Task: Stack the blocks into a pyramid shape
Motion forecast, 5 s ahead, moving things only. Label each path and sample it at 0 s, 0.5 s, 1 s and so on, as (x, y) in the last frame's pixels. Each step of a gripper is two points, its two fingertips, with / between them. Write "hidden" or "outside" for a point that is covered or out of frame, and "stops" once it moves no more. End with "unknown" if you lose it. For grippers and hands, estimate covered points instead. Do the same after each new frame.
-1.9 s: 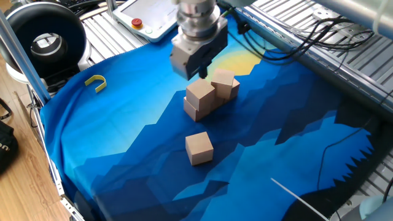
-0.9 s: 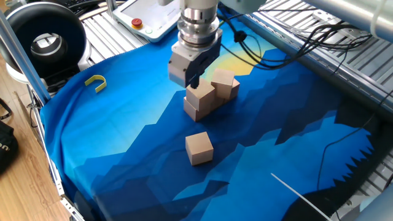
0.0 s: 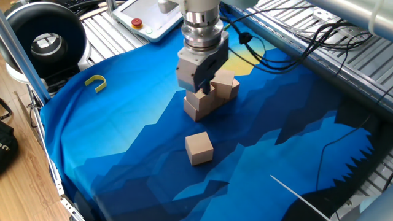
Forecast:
gripper: (205, 90)/(207, 89) (226, 86)/(227, 84) (218, 90)/(220, 89) (214, 85)/(216, 83) (206, 78)/(208, 77) (208, 79)/(210, 78) (233, 91)/(235, 89) (243, 87)/(245, 86) (234, 84)/(236, 82) (228, 83)/(229, 82) (225, 84)/(227, 82)

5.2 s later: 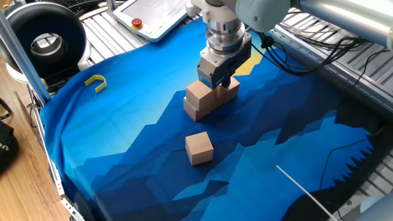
gripper: (226, 83)/(228, 82) (225, 83)/(226, 81) (223, 82)/(224, 81) (228, 82)/(229, 81) (225, 89)/(227, 88) (201, 96)/(203, 95) (190, 98)/(192, 97) (188, 98)/(190, 97) (190, 96)/(192, 95) (191, 95)/(193, 94) (192, 92)/(194, 91)

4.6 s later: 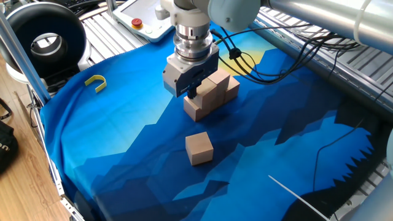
gripper: (191, 95)/(193, 94) (192, 92)/(194, 91) (193, 90)/(195, 89) (193, 90)/(195, 89) (204, 101)/(206, 100) (221, 105)/(223, 103) (218, 102)/(220, 101) (214, 100)/(216, 99) (208, 95)/(210, 94) (205, 94)/(207, 92) (207, 100)/(209, 99)

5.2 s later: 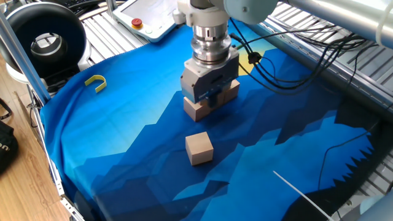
gripper: (212, 104)/(214, 103) (223, 89)/(225, 88) (232, 73)/(234, 72) (228, 65)/(229, 63) (231, 64)/(233, 63) (226, 55)/(228, 54) (208, 40)/(210, 39) (200, 37)/(202, 36) (193, 32)/(195, 31) (192, 44)/(194, 43) (202, 53)/(204, 52)

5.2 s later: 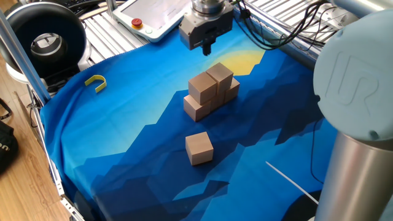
gripper: (207, 52)/(209, 51) (217, 49)/(219, 48) (225, 54)/(227, 52) (231, 58)/(232, 57) (234, 60)/(235, 59) (232, 63)/(234, 62) (231, 66)/(233, 64) stops

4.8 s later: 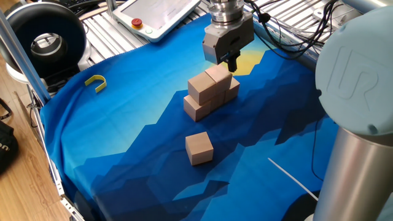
gripper: (233, 69)/(234, 68) (234, 63)/(235, 62) (214, 54)/(216, 53) (191, 64)/(193, 63) (184, 82)/(186, 81) (186, 89)/(188, 89) (192, 91)/(194, 89) (192, 91)/(194, 90) (189, 91)/(191, 90) (184, 75)/(187, 74) (174, 37)/(176, 36)

